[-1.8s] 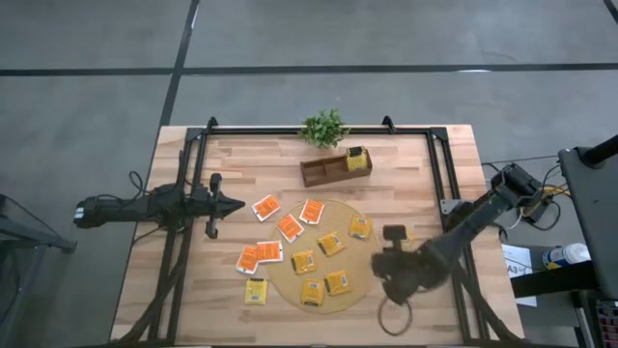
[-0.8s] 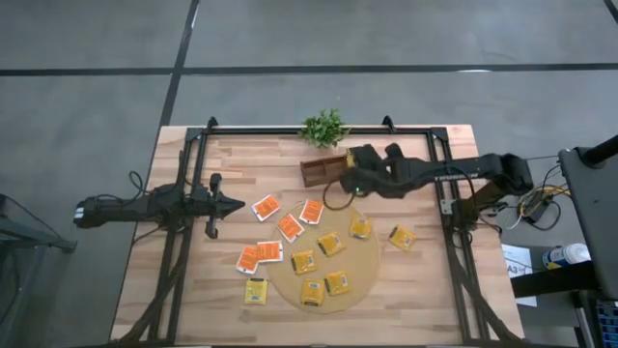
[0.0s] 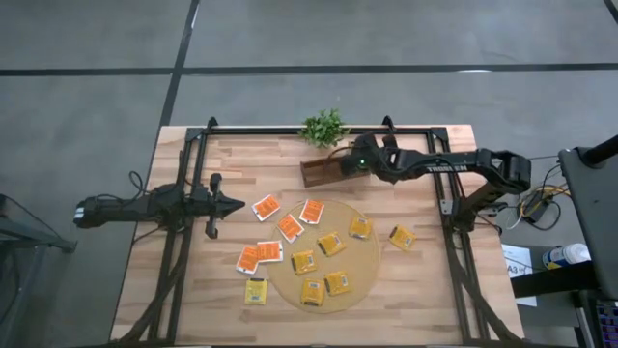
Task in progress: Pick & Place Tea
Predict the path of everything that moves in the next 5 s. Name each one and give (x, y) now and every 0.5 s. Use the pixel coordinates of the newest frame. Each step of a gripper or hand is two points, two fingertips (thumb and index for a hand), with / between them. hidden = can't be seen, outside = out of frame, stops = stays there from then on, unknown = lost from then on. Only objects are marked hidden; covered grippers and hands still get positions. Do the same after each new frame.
robot's right gripper: (358, 146)/(358, 146) (358, 146)/(358, 146) (357, 150)/(357, 150) (357, 150)/(360, 149) (359, 149)/(367, 145) (357, 139)/(365, 134) (357, 143)/(357, 143) (360, 164)/(360, 164) (359, 170)/(359, 170) (356, 166)/(356, 166) (357, 164)/(357, 164)

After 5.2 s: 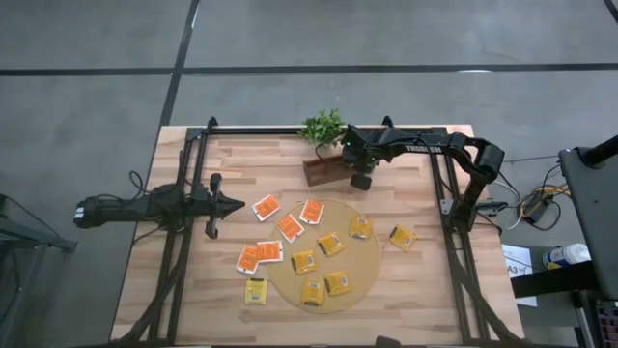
robot's right gripper: (357, 167)/(357, 167) (355, 172)/(355, 172) (353, 161)/(353, 161) (345, 161)/(345, 161) (317, 187)/(317, 187) (307, 213)/(307, 213) (307, 223)/(307, 223) (326, 193)/(326, 193) (347, 187)/(347, 187) (358, 180)/(358, 180) (358, 182)/(358, 182)

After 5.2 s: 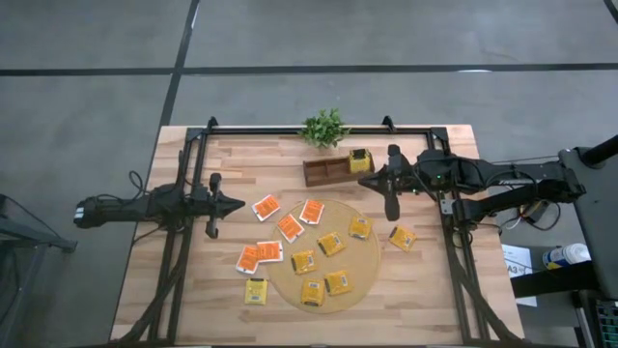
robot's right gripper: (358, 182)/(358, 182) (359, 185)/(359, 185) (362, 196)/(362, 196) (376, 207)/(376, 207) (404, 215)/(405, 212) (409, 232)/(414, 221) (401, 235)/(408, 222) (394, 241)/(400, 227) (394, 245)/(400, 232) (397, 244)/(401, 233) (395, 241)/(397, 236)

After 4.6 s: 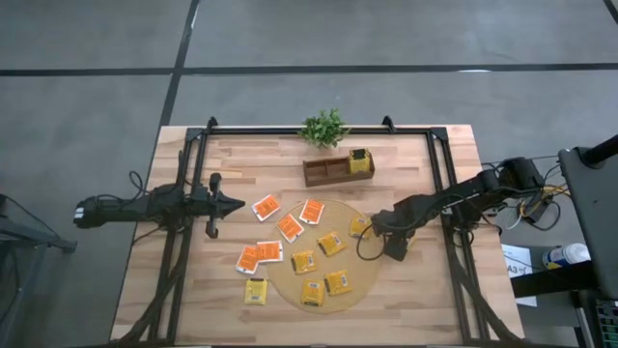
golden-orange tea packet: (403, 238) (400, 238) hidden hidden hidden (334, 156) (339, 154) (334, 155) (333, 156) stops
robot's right gripper: (396, 243)/(401, 234) (395, 241)/(397, 237) (380, 221)/(381, 220) (360, 188)/(360, 188) (334, 167)/(334, 167) (334, 155)/(334, 155) (338, 152)/(338, 152) (333, 152)/(334, 152) (332, 156)/(332, 155) stops

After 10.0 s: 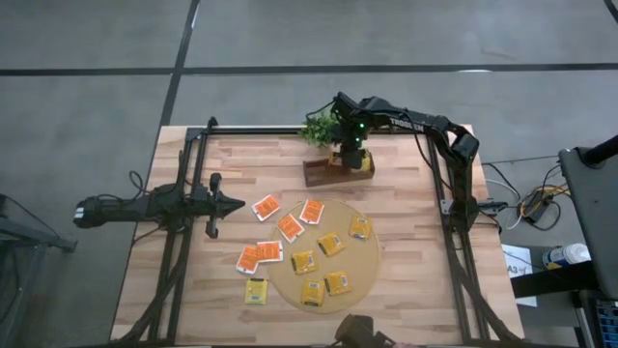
human hand: outside outside (382, 346)/(390, 338) (378, 344)/(383, 335) (374, 343)/(376, 331) outside outside outside outside outside outside
robot's right gripper: (340, 157)/(340, 157) (341, 156)/(341, 156) (339, 158)/(339, 158) (338, 159)/(338, 158) (341, 158)/(339, 152) (341, 151)/(340, 144) (333, 171)/(331, 164) (322, 210)/(320, 202) (326, 225)/(323, 217) (355, 219)/(351, 210) (368, 226)/(358, 213)

